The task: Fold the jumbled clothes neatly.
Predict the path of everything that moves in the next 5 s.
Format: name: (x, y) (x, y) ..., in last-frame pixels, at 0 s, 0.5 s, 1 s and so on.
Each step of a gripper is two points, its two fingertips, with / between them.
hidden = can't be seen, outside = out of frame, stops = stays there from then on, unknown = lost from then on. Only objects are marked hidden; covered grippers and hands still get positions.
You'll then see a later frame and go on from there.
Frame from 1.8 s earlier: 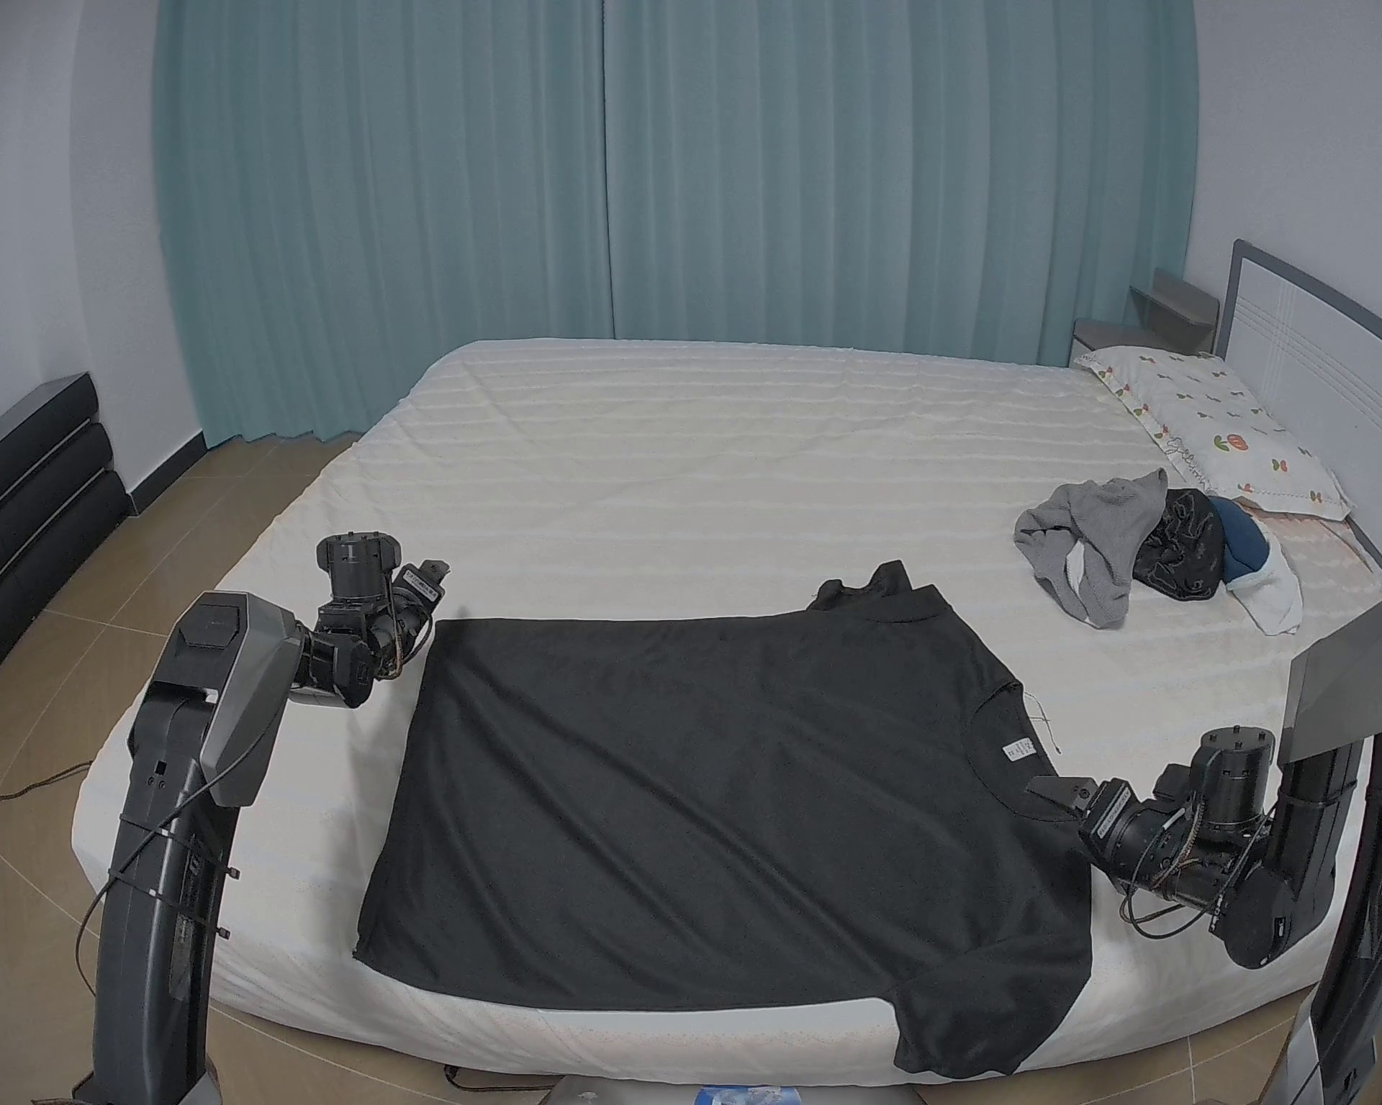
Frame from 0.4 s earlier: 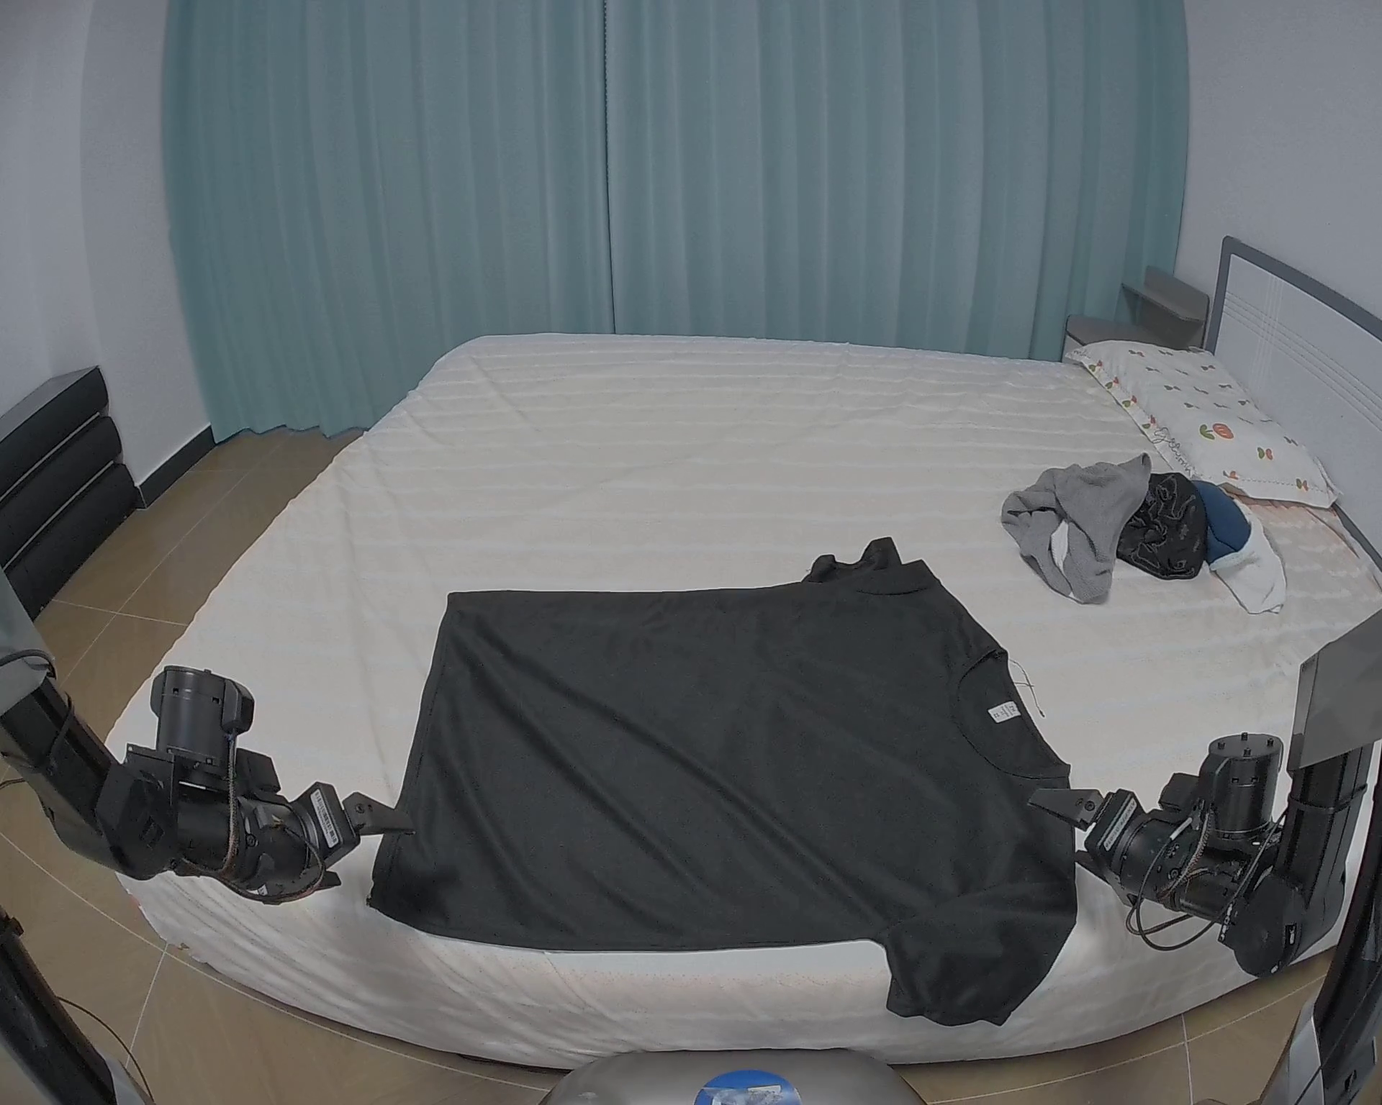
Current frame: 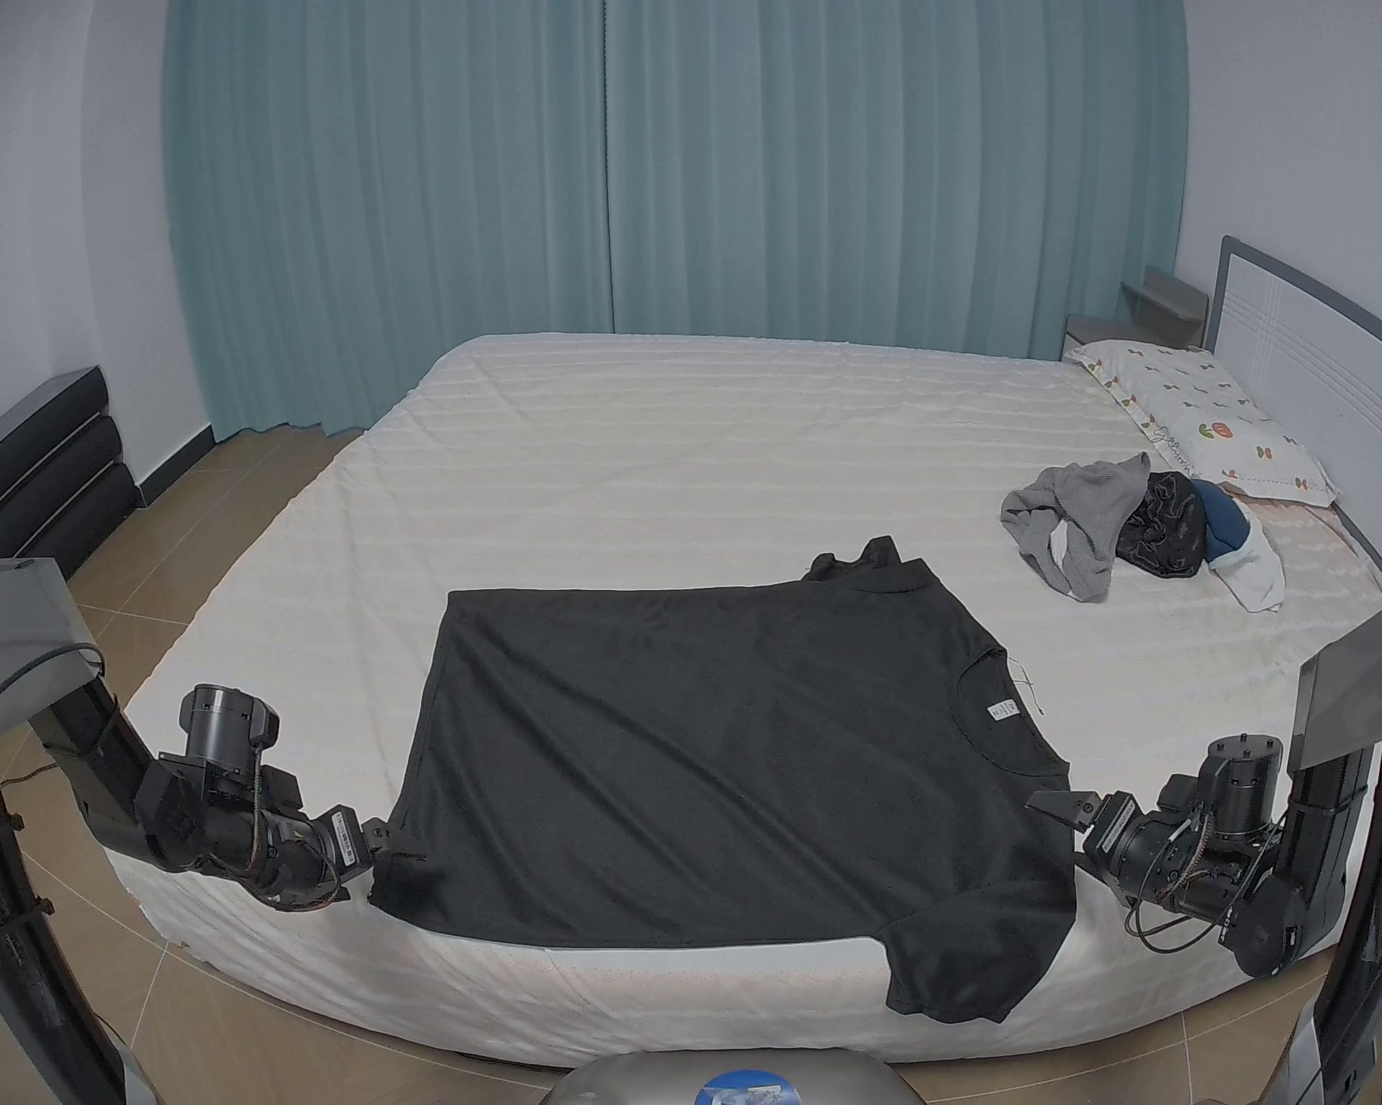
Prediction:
robot's left gripper: (348, 894)/(422, 856) (364, 899)/(440, 868) (384, 902)/(389, 900) (378, 900)/(383, 898) (370, 908)/(375, 905) stops
robot's right gripper: (1035, 797)/(1077, 853) (1036, 795)/(1078, 851) (1039, 790)/(1081, 846) (1019, 822)/(1069, 869) (1030, 823)/(1083, 866) (1032, 826)/(1083, 868) (1051, 794)/(1053, 797) (1023, 761)/(1058, 792) (1027, 818)/(1073, 856) (999, 882)/(1051, 909) (995, 867)/(1032, 892)

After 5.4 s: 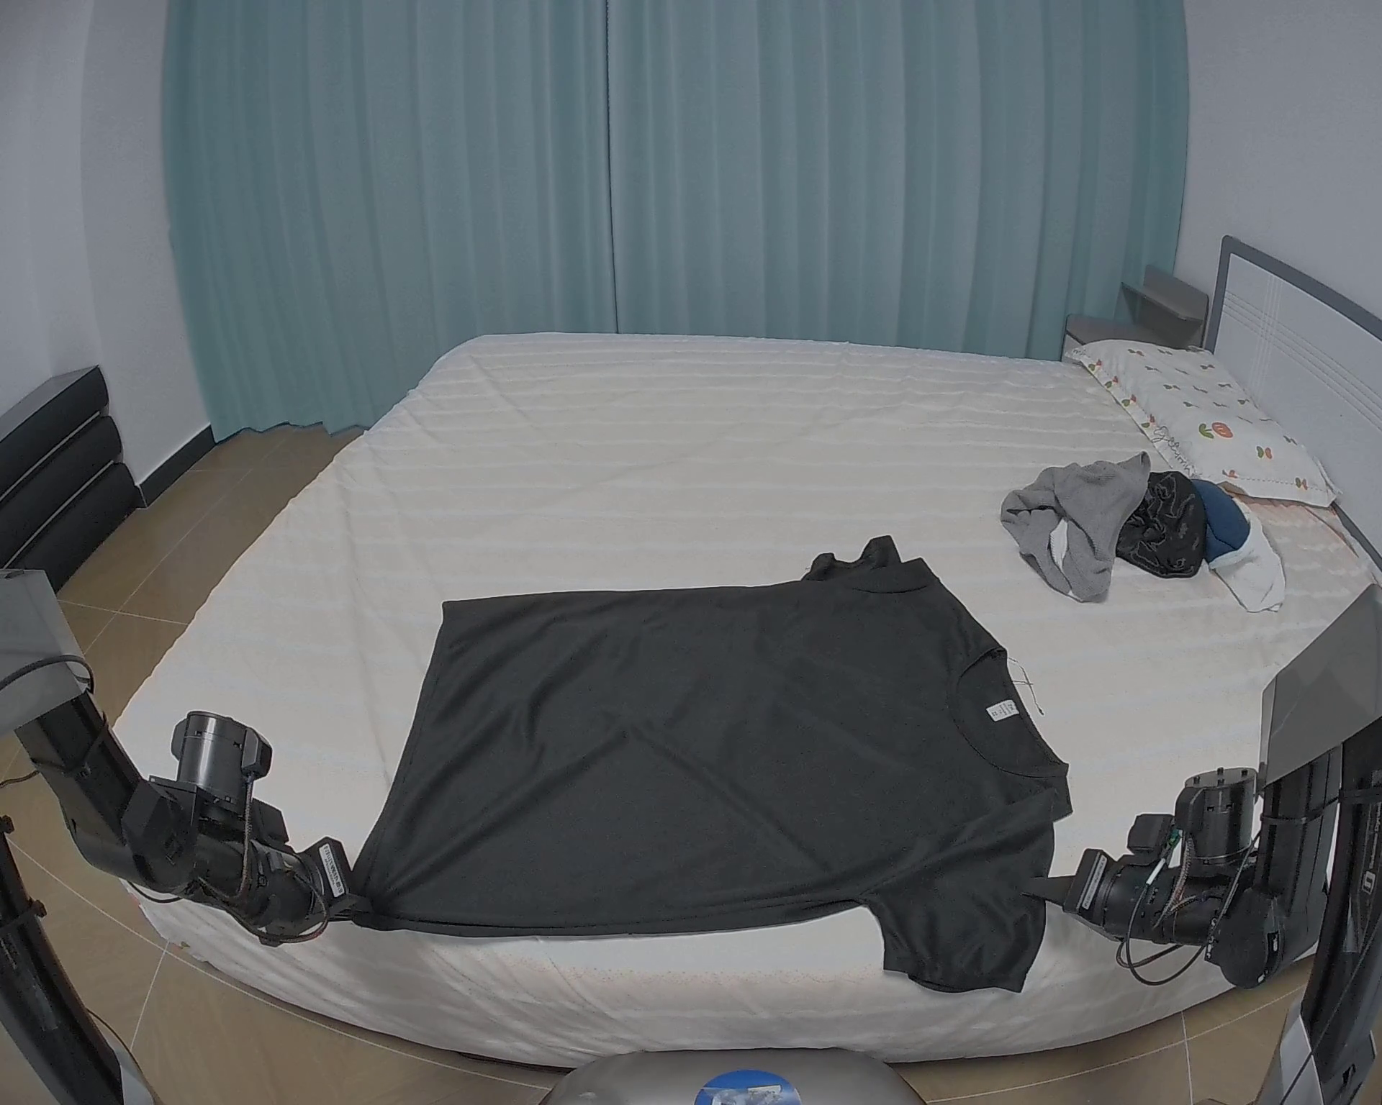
black T-shirt: (730, 760) (736, 766) (733, 778) (729, 796) (728, 818) (723, 835) (719, 844) (719, 805) (719, 787) stops
robot's left gripper: (364, 915)/(369, 912) (361, 912)/(365, 910) (343, 920)/(348, 919) (329, 941)/(334, 940) (321, 967)/(327, 967) (308, 982)/(314, 983) (299, 984)/(305, 985) (311, 885)/(316, 884) (334, 847)/(339, 845) (315, 851)/(321, 848) (336, 839)/(341, 837)
robot's right gripper: (1030, 883)/(1033, 885) (1059, 904)/(1062, 906) (1063, 941)/(1066, 942) (1073, 961)/(1076, 961) (1085, 980)/(1089, 980) (1098, 989)/(1102, 987) (1101, 984)/(1105, 983) (1093, 870)/(1096, 871) (1072, 820)/(1075, 820) (1076, 811)/(1080, 812) (1061, 799)/(1064, 800)

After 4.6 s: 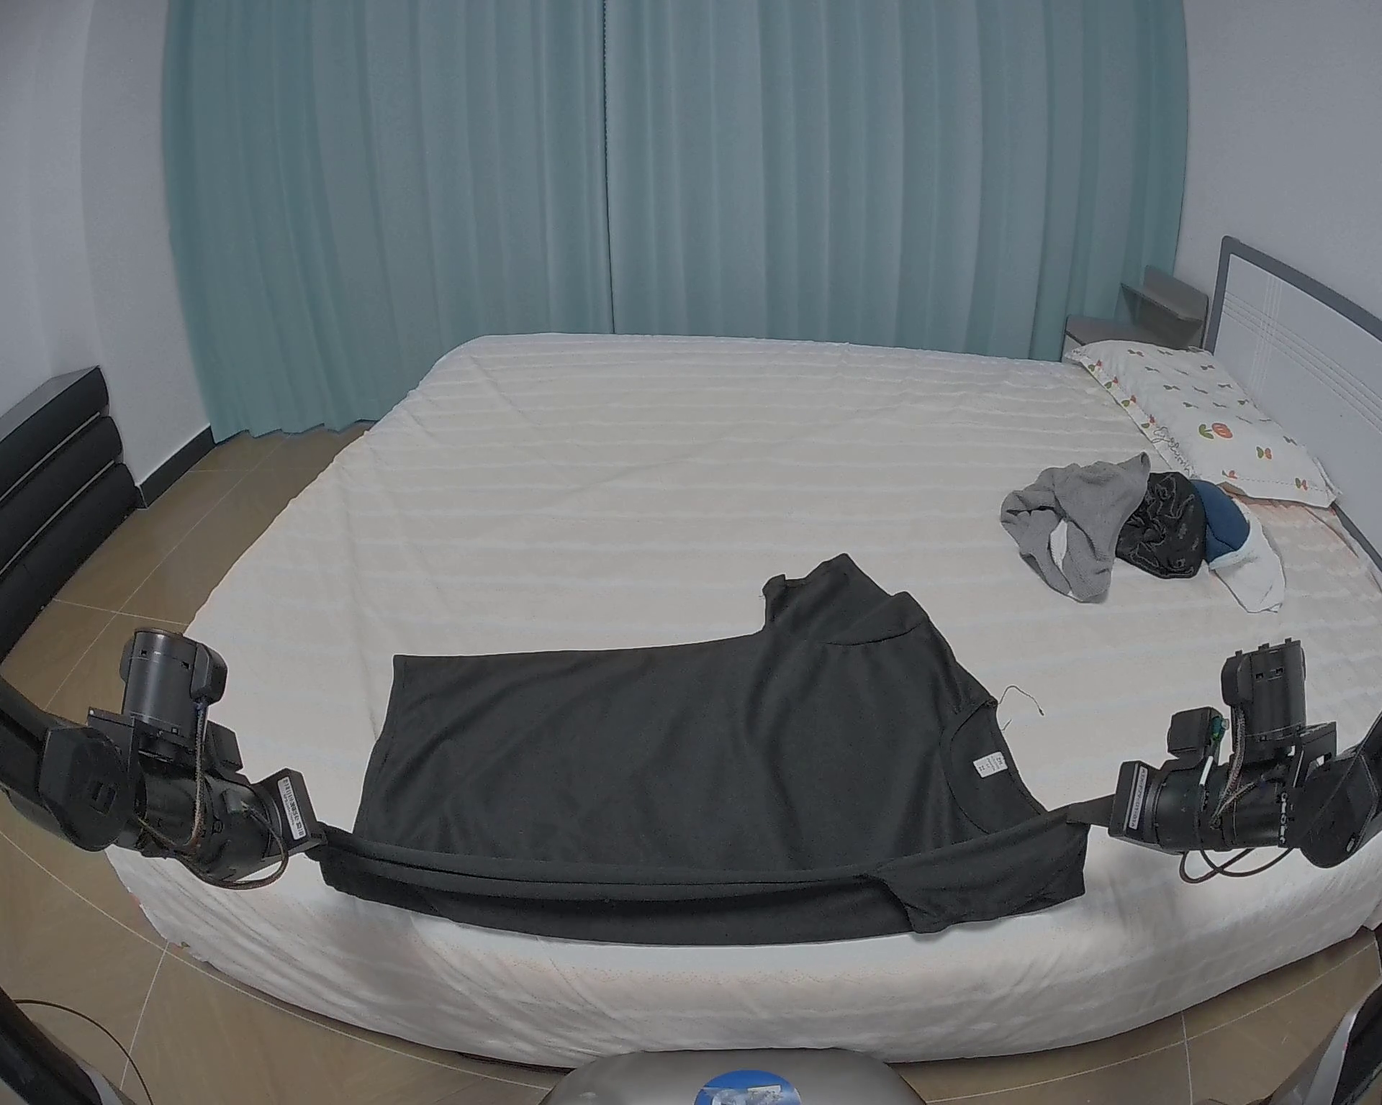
black T-shirt: (717, 786) (717, 783) (717, 783) (717, 783) (718, 802) (719, 824) stops
robot's left gripper: (316, 846)/(321, 844) (342, 835)/(348, 833) (365, 833)/(377, 827) (335, 854)/(412, 809) (325, 831)/(389, 765) (333, 860)/(405, 798) (374, 918)/(463, 871) (377, 908)/(463, 860) (333, 817)/(390, 742) (338, 845)/(398, 777) (378, 841)/(396, 825)
robot's right gripper: (1074, 810)/(1077, 811) (1055, 793)/(1058, 794) (1021, 789)/(1026, 791) (987, 774)/(1051, 812) (1004, 782)/(1056, 829) (1004, 794)/(1057, 841) (1001, 803)/(1054, 848) (998, 809)/(1052, 854) (997, 811)/(1051, 856) (998, 812)/(1051, 856) (999, 795)/(1051, 838)

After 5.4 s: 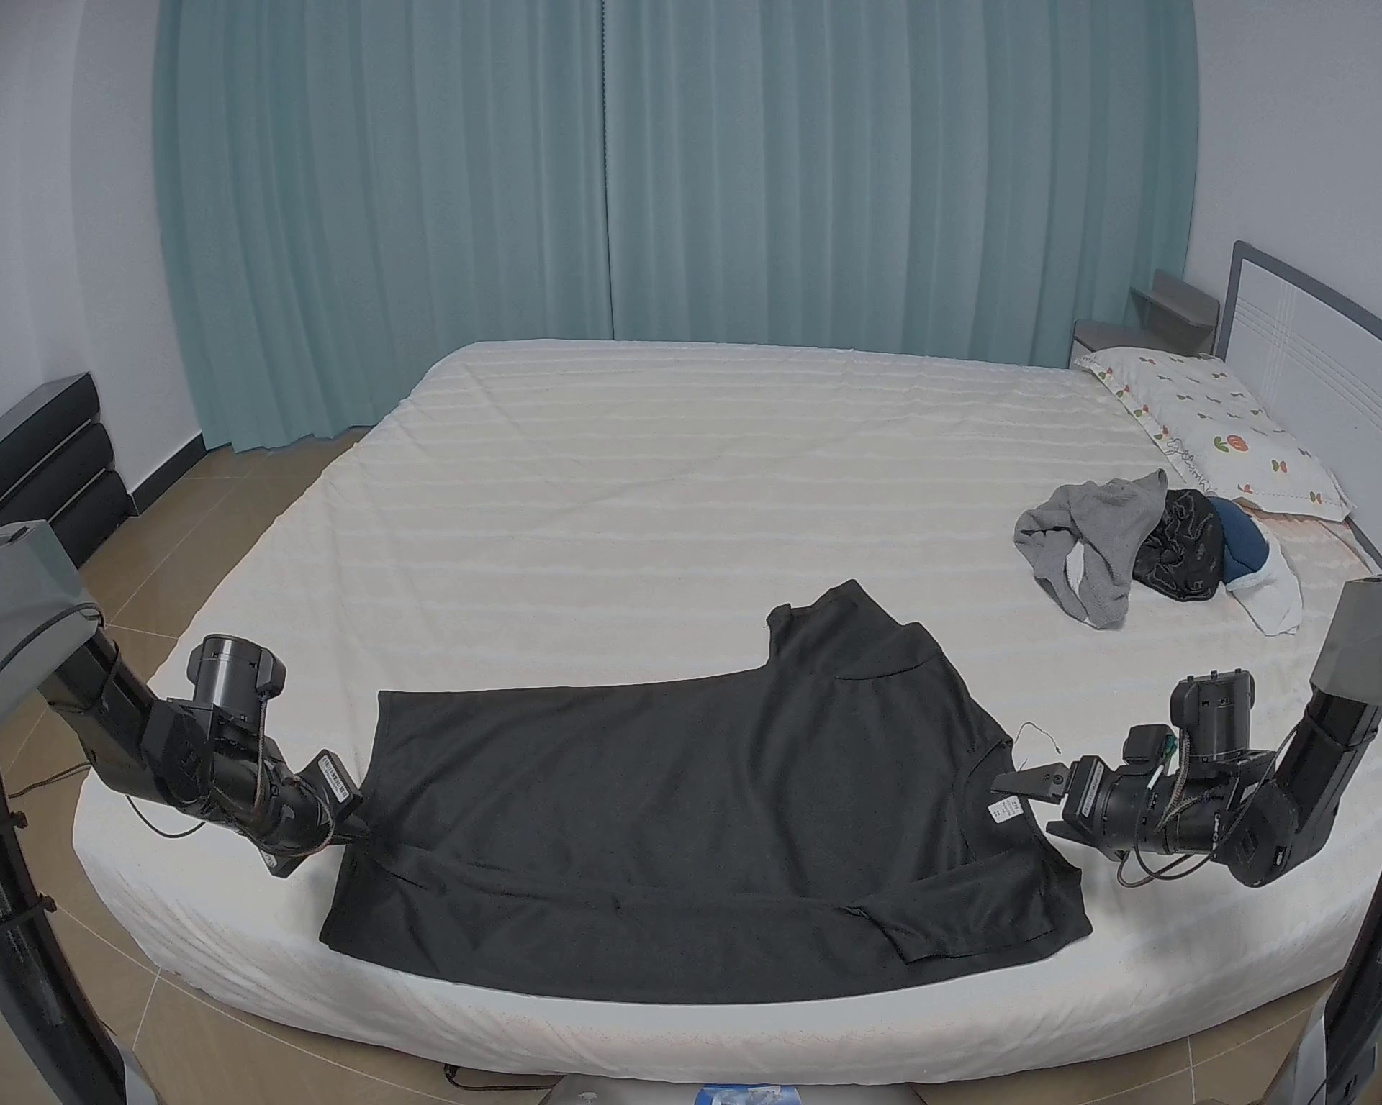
robot's left gripper: (363, 838)/(367, 835) (354, 831)/(358, 828) (354, 833)/(358, 829) (354, 833)/(358, 830) (341, 837)/(345, 834) (337, 833)/(341, 829) (334, 829)/(338, 825) (317, 830)/(321, 827) (328, 835)/(332, 832) (350, 841)/(353, 838) (318, 870)/(385, 812)
robot's right gripper: (998, 783)/(1050, 824) (974, 785)/(1027, 820) (973, 818)/(1028, 840) (1009, 853)/(1012, 854) (1026, 819)/(1029, 821) (1030, 804)/(1032, 806) (1038, 783)/(1040, 784) (1040, 787)/(1042, 788) (1037, 785)/(1039, 786) (1017, 794)/(1019, 795) (993, 783)/(1035, 819)

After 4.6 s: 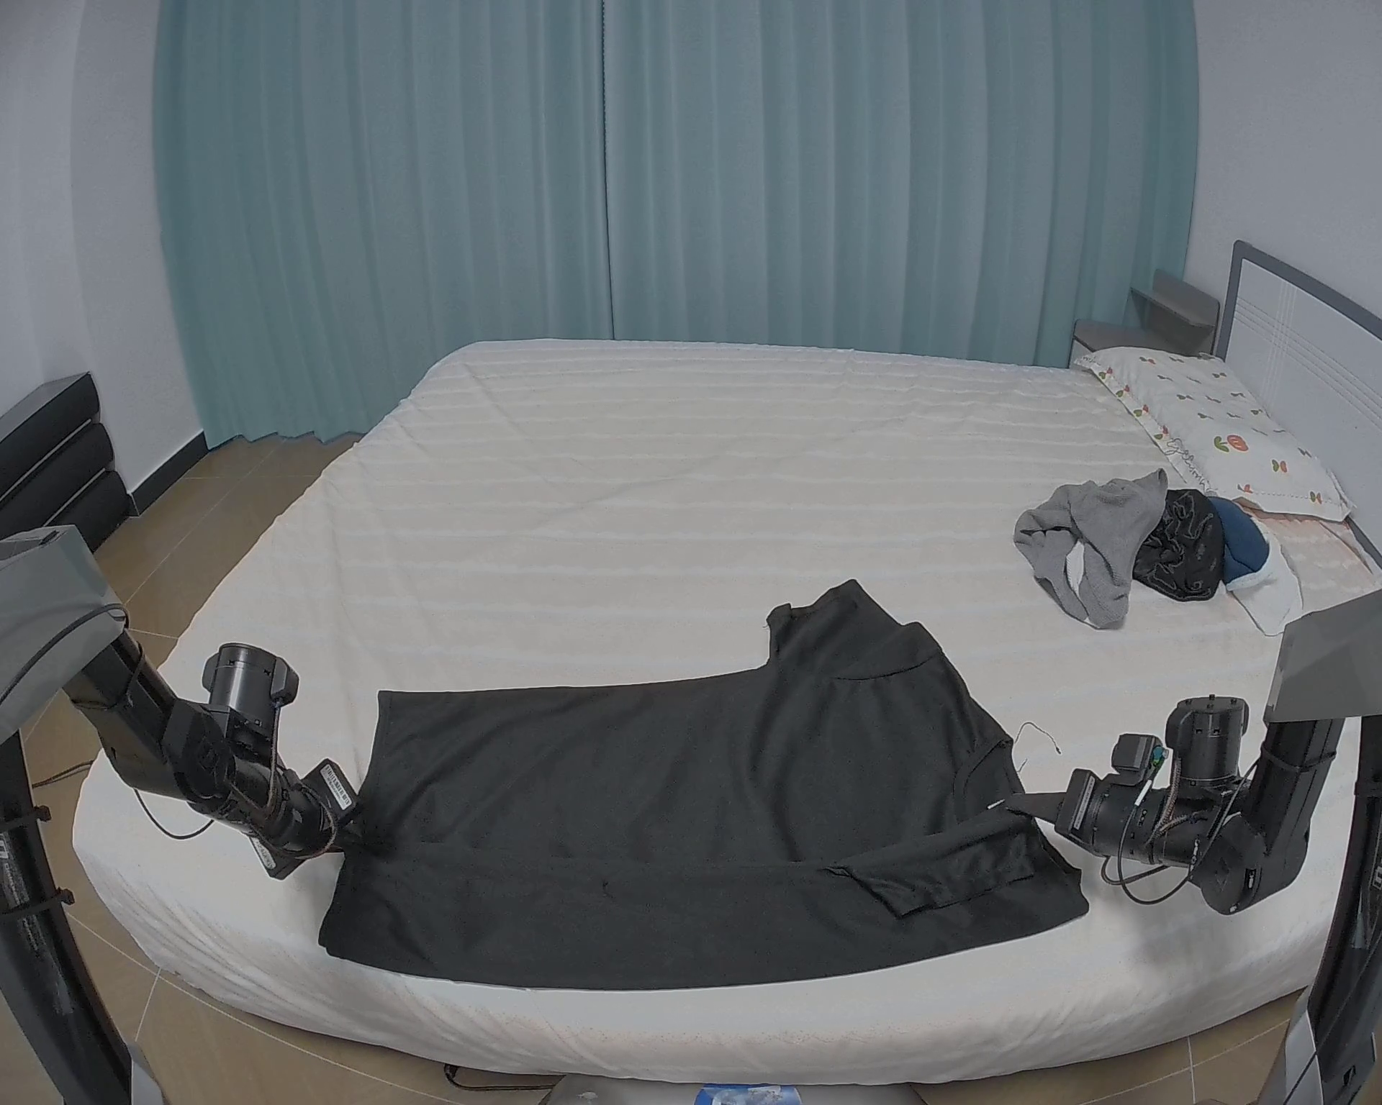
robot's left gripper: (349, 846)/(356, 840) (314, 863)/(379, 803) (307, 830)/(366, 760) (323, 761)/(377, 688) (365, 690)/(415, 637) (369, 715)/(417, 667) (395, 709)/(399, 705) (383, 694)/(386, 690) (378, 686)/(380, 682) stops
robot's right gripper: (1013, 797)/(1016, 799) (996, 776)/(1035, 817) (1000, 765)/(1037, 809) (998, 757)/(1032, 808) (998, 758)/(1028, 815) (999, 761)/(1028, 818) (1004, 739)/(1032, 796) (963, 668)/(1001, 728) (917, 591)/(971, 640) (889, 604)/(947, 645) (916, 638)/(919, 640)

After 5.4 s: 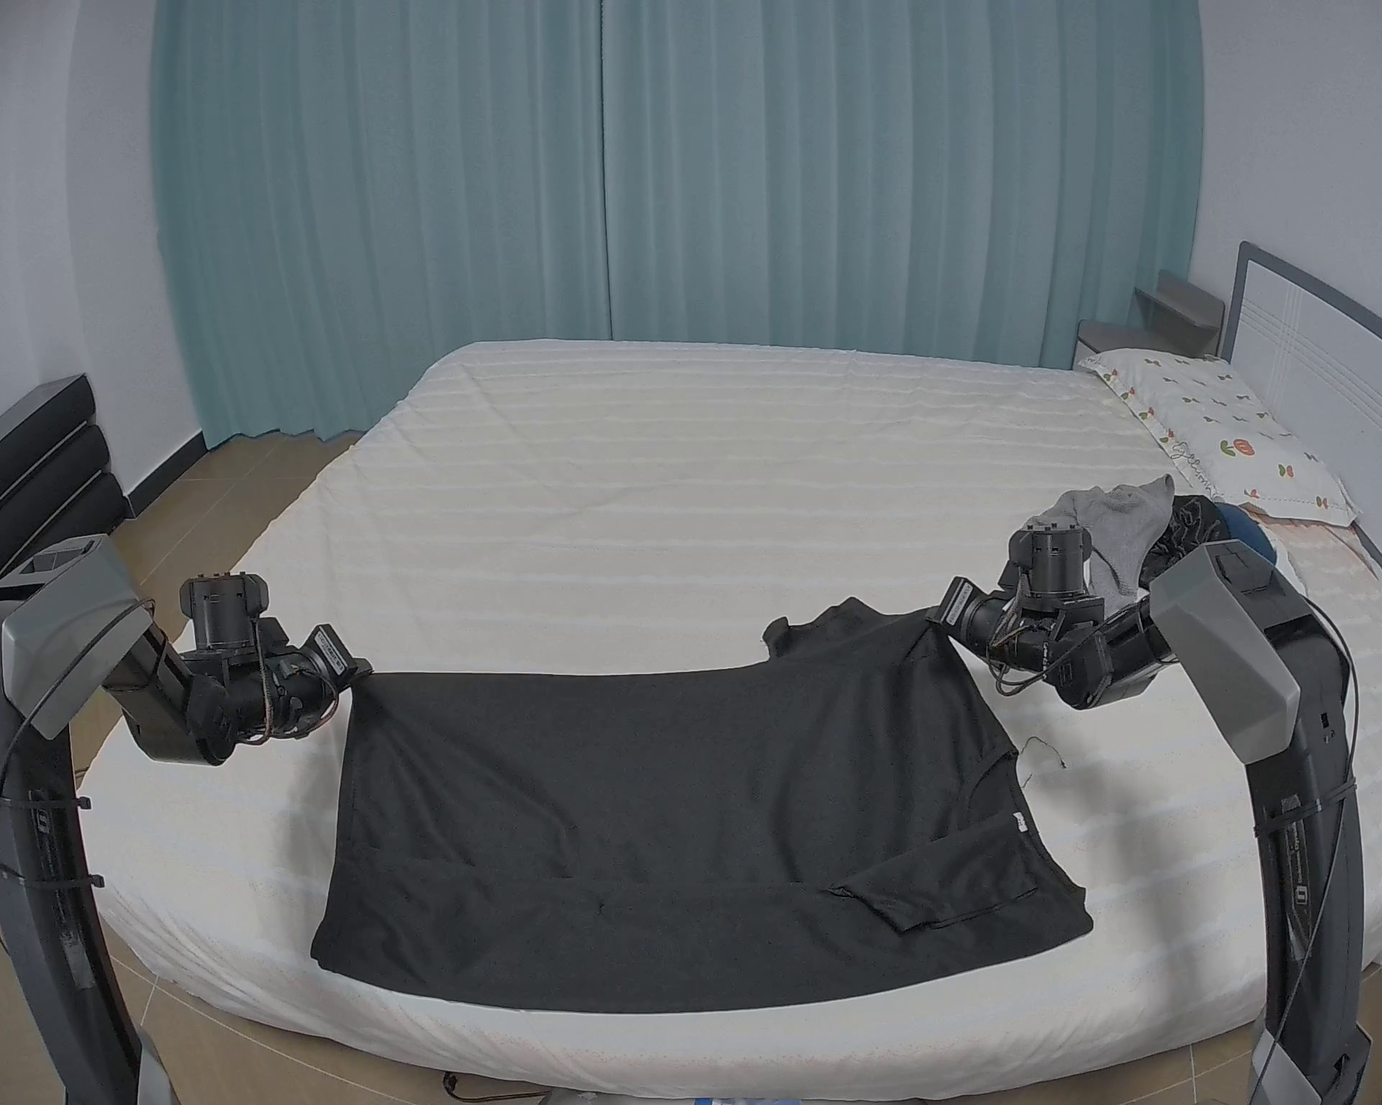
black T-shirt: (704, 827) (702, 815) (702, 812) (702, 822) (693, 837) (701, 859) stops
robot's left gripper: (365, 674)/(368, 670) (353, 661)/(356, 657) (350, 659)/(353, 655) (347, 674)/(350, 670) (339, 694)/(342, 690) (336, 767)/(340, 764) (333, 832)/(354, 824) (309, 811)/(367, 767) (345, 777)/(397, 722) (348, 803)/(398, 757) (353, 777)/(356, 774)
robot's right gripper: (934, 612)/(937, 614) (947, 597)/(950, 599) (953, 587)/(955, 589) (957, 617)/(960, 619) (983, 661)/(986, 663) (1001, 728)/(1004, 730) (993, 777)/(1010, 785) (976, 702)/(1022, 752) (975, 679)/(1012, 740) stops

